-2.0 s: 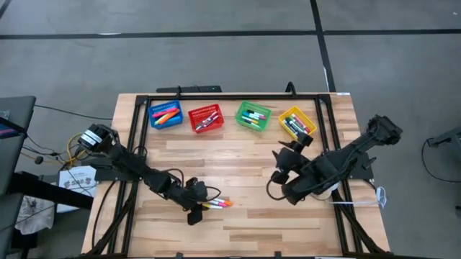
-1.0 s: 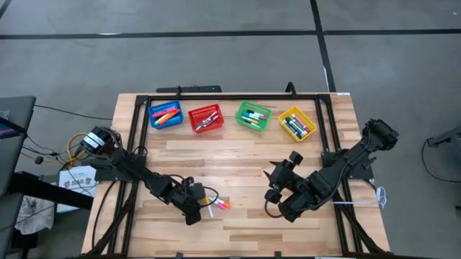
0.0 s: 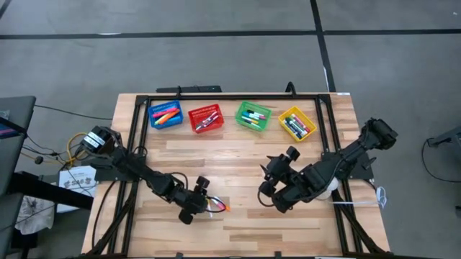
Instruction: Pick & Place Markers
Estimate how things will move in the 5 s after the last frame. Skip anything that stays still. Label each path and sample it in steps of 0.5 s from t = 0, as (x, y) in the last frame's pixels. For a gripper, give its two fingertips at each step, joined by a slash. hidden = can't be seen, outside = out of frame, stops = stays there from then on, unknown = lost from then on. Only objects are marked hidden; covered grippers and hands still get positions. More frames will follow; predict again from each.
white marker with yellow cap: (210, 208) (210, 208) (210, 208) (212, 207) (216, 206) (219, 205) (217, 179) (214, 161) stops
robot's left gripper: (210, 200)/(206, 206) (209, 200)/(204, 206) (209, 201)/(204, 207) (208, 200)/(203, 206) (204, 205)/(203, 208) (215, 208)/(214, 210) (221, 174)/(222, 176) (217, 162)/(217, 164) stops
robot's right gripper: (261, 165)/(267, 157) (259, 160)/(265, 153) (259, 160)/(265, 153) (259, 160)/(265, 153) (257, 161)/(263, 153) (253, 162)/(260, 154) (246, 169)/(250, 161) (225, 171)/(226, 163) (216, 169)/(217, 155) (215, 162)/(216, 154) (215, 160)/(215, 158)

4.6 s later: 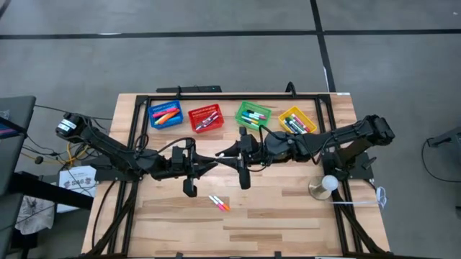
white marker with yellow cap: (214, 161) (217, 160) (219, 158) hidden hidden hidden hidden hidden (251, 118) stops
robot's left gripper: (217, 161)/(217, 163) (217, 158)/(217, 163) (209, 152)/(209, 163) (196, 154)/(196, 164) (195, 146)/(197, 154) (195, 142)/(197, 149) (196, 144)/(198, 149) (198, 162)/(199, 166) (213, 175)/(213, 181) (218, 188)/(217, 194) (213, 199)/(212, 206)
robot's right gripper: (215, 160)/(215, 156) (215, 160)/(215, 158) (216, 159)/(216, 158) (229, 137)/(230, 136) (248, 109)/(249, 108) (252, 118)/(253, 116) (251, 118)/(257, 112) (224, 127)/(232, 119) (229, 146)/(237, 136) (260, 174)/(261, 163) (263, 184)/(264, 174)

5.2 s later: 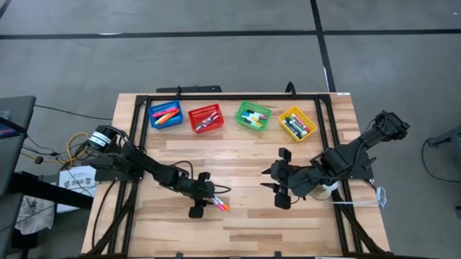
white marker with pink cap: (216, 203) (216, 204) (216, 207) (218, 206) (210, 164) (215, 175) (215, 175) (215, 173) (215, 170) (215, 165) (224, 144)
robot's left gripper: (214, 199)/(212, 205) (213, 201)/(211, 206) (209, 208)/(209, 210) (214, 207)/(214, 209) (209, 167)/(209, 169) (214, 177)/(214, 179) (214, 177)/(214, 179) (214, 177)/(214, 179) (215, 175)/(214, 180) (193, 154)/(190, 164) (186, 152)/(184, 160)
robot's right gripper: (261, 184)/(262, 174) (260, 184)/(261, 175) (259, 184)/(260, 174) (254, 180)/(255, 171) (240, 167)/(241, 158) (219, 182)/(218, 167) (215, 179)/(214, 164) (215, 173)/(214, 169) (215, 172)/(214, 170) (213, 165)/(212, 162) (221, 144)/(221, 143)

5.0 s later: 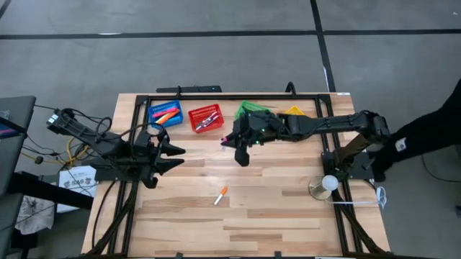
white marker with pink cap: (224, 144) (230, 124) hidden hidden hidden (251, 116) stops
white marker with orange cap: (220, 196) (220, 196) (220, 196) (220, 196) (220, 196) (220, 196) hidden hidden hidden hidden (217, 177)
robot's left gripper: (186, 152)/(184, 160) (186, 152)/(184, 160) (188, 151)/(186, 160) (196, 142)/(197, 149) (199, 141)/(201, 148) (212, 151)/(214, 158) (222, 176)/(225, 182) (222, 189)/(225, 195) (220, 187)/(224, 192) (221, 184)/(224, 189) (223, 169)/(224, 170)
robot's right gripper: (221, 144)/(221, 143) (228, 125)/(228, 124) (244, 106)/(245, 105) (255, 113)/(255, 112) (255, 119)/(258, 114) (254, 104)/(259, 97) (262, 102)/(266, 93) (260, 137)/(261, 126) (257, 156)/(257, 144) (255, 140)/(257, 128) (258, 113)/(263, 103)

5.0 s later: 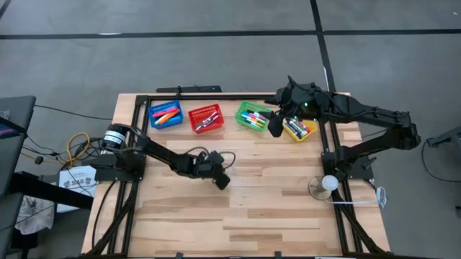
white marker with orange cap: (217, 177) hidden hidden (174, 211) (174, 211) (174, 211) (178, 204) (183, 197) (189, 188) (199, 169) (209, 151)
robot's left gripper: (223, 169)/(224, 170) (226, 127)/(227, 128) (221, 122)/(221, 123) (199, 152)/(199, 153) (180, 195)/(180, 201) (170, 209)/(171, 215) (171, 209)/(173, 214) (175, 209)/(175, 210) (192, 183)/(193, 184) (203, 135)/(204, 137) (214, 137)/(214, 139)
robot's right gripper: (258, 113)/(263, 103) (255, 109)/(259, 99) (226, 132)/(228, 122) (230, 132)/(232, 122) (235, 133)/(236, 123) (236, 135)/(237, 124) (235, 136)/(236, 125) (234, 139)/(235, 129) (228, 140)/(229, 129) (220, 136)/(221, 125) (219, 140)/(217, 127)

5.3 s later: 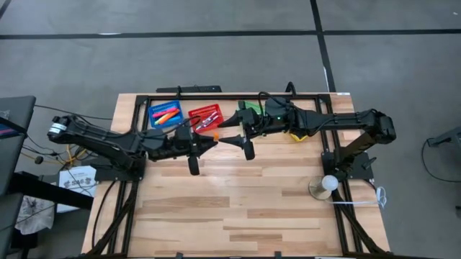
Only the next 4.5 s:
white marker with orange cap: (215, 140) (218, 138) (220, 135) (221, 131) (221, 128) (221, 126) (223, 121) (234, 104) hidden hidden
robot's left gripper: (217, 139)/(218, 141) (221, 139)/(221, 141) (223, 137)/(223, 138) (224, 134)/(224, 136) (224, 131)/(223, 133) (223, 130)/(223, 132) (223, 124)/(223, 128) (212, 120)/(213, 126) (201, 125)/(202, 130) (199, 131)/(200, 136)
robot's right gripper: (219, 140)/(217, 127) (219, 140)/(217, 128) (219, 140)/(217, 127) (219, 140)/(217, 127) (219, 130)/(218, 118) (218, 126)/(218, 121) (218, 123)/(218, 122) (226, 107)/(227, 105) (244, 103)/(244, 102) (248, 111)/(249, 110)

